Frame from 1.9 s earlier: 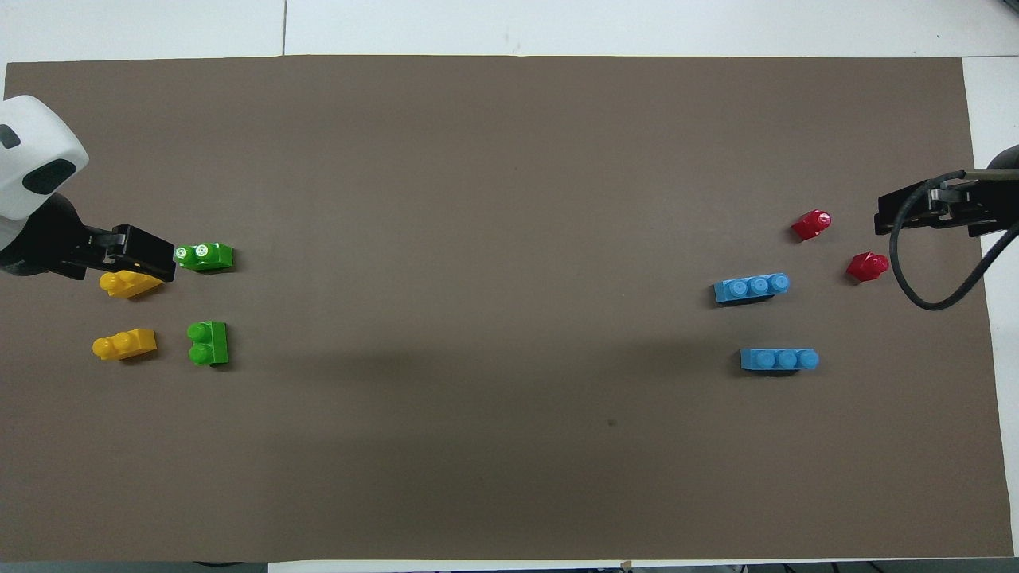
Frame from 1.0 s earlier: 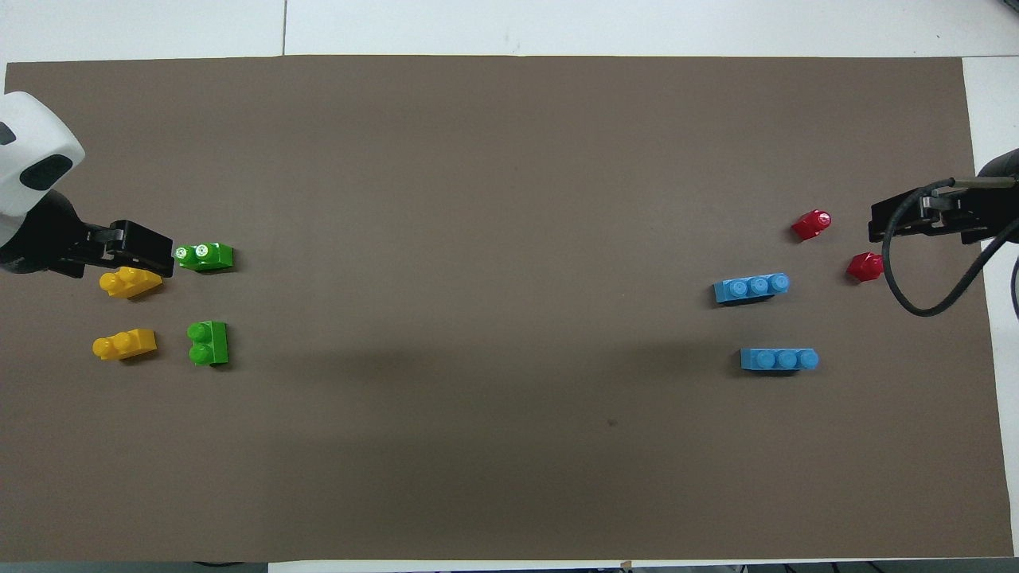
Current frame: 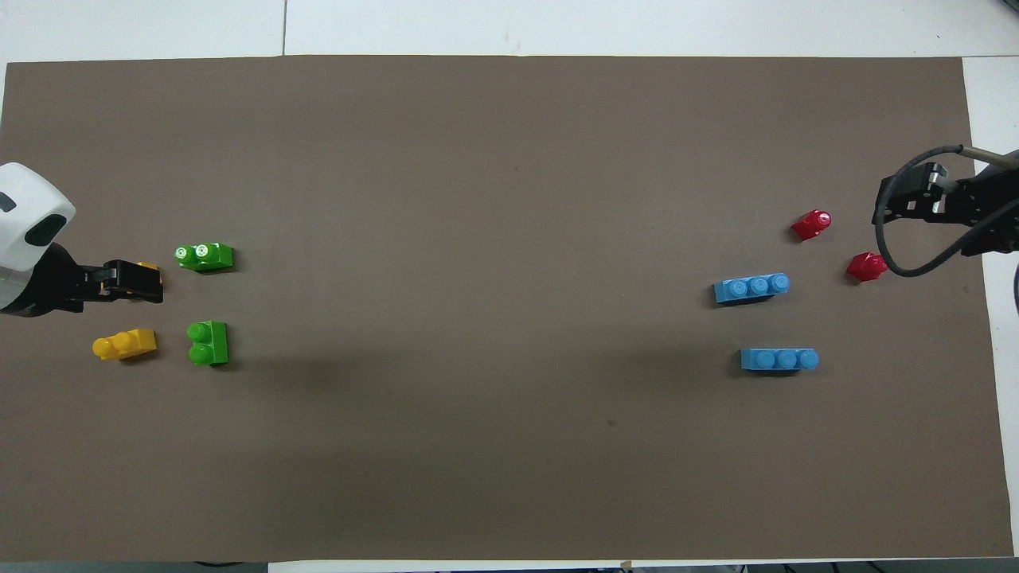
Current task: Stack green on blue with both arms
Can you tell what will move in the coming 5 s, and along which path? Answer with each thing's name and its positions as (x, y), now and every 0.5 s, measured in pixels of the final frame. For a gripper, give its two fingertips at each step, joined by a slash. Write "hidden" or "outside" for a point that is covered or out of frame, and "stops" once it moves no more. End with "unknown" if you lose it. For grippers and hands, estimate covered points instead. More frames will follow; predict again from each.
robot's left gripper: (153, 294)/(78, 303) (159, 305)/(88, 313) (180, 321)/(115, 333) (201, 329)/(140, 341) (210, 331)/(150, 342) (218, 330)/(158, 341) (224, 328)/(166, 338) (228, 331)/(175, 341) (226, 333)/(184, 340) (222, 332)/(201, 336) (212, 321)/(189, 326)
robot's right gripper: (965, 243)/(880, 216) (911, 273)/(854, 214) (886, 287)/(856, 217) (853, 296)/(830, 229) (826, 307)/(807, 245) (814, 304)/(798, 244) (803, 308)/(786, 250) (785, 307)/(768, 253) (774, 306)/(758, 253) (766, 305)/(752, 257) (761, 297)/(753, 269)

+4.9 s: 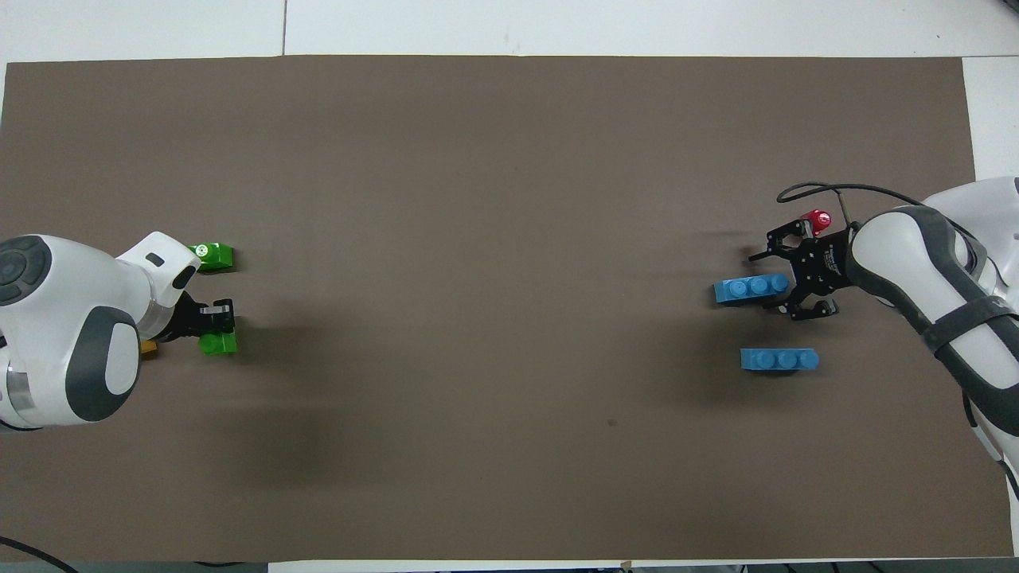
green two-stud brick: (218, 333) (196, 331) (199, 331) (213, 324) (219, 313) (272, 291) (331, 275) (384, 280) (422, 269) (445, 284) (462, 294)
long blue brick: (752, 288) (750, 287) (741, 268) (608, 247) (533, 259) (507, 276) (489, 290) (482, 296) stops
robot's left gripper: (216, 319)/(195, 323) (203, 319)/(181, 328) (208, 312)/(187, 325) (218, 307)/(201, 324) (224, 289)/(211, 309) (268, 278)/(263, 301) (324, 267)/(329, 290) (374, 272)/(383, 294) (415, 262)/(423, 283) (447, 283)/(453, 305) (454, 288)/(459, 309)
robot's right gripper: (762, 298)/(752, 267) (758, 292)/(752, 273) (718, 254)/(713, 233) (592, 258)/(590, 235) (517, 287)/(517, 265) (507, 293)/(508, 272) (504, 299)/(504, 279) (495, 306)/(494, 286) stops

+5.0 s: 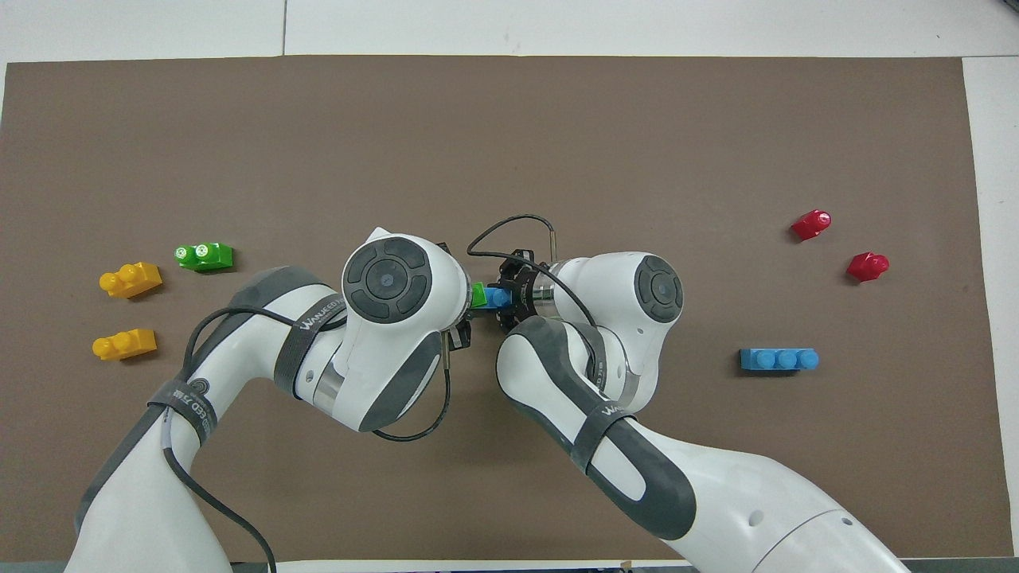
robot's left gripper: (454, 287)/(459, 308) (458, 287)/(462, 308) (461, 286)/(463, 307) (461, 286)/(463, 307) (457, 287)/(459, 317) (411, 248)/(421, 306) (344, 236)/(338, 300) (236, 223)/(204, 284) (153, 269)/(89, 311) (133, 260)/(55, 283) (151, 276)/(72, 287)
robot's right gripper: (492, 308)/(492, 287) (492, 308)/(492, 288) (492, 308)/(492, 288) (492, 308)/(492, 288) (492, 308)/(492, 288) (497, 310)/(497, 280) (514, 313)/(516, 261) (566, 291)/(570, 235) (685, 254)/(667, 192) (803, 232)/(753, 184) (902, 244)/(828, 229)

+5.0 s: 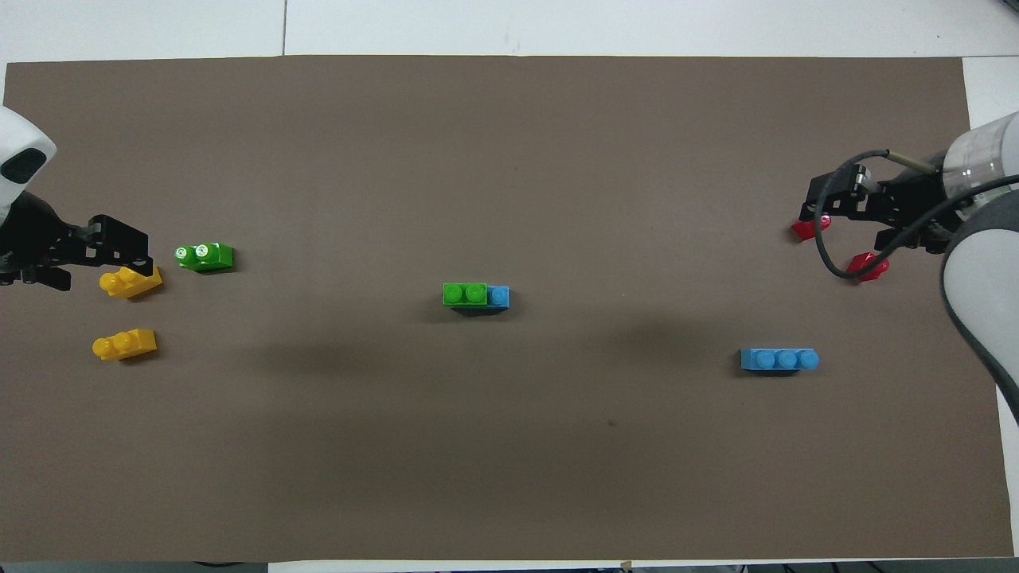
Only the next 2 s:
robot's right gripper: (908, 244)/(833, 231) (939, 245)/(858, 239) stops

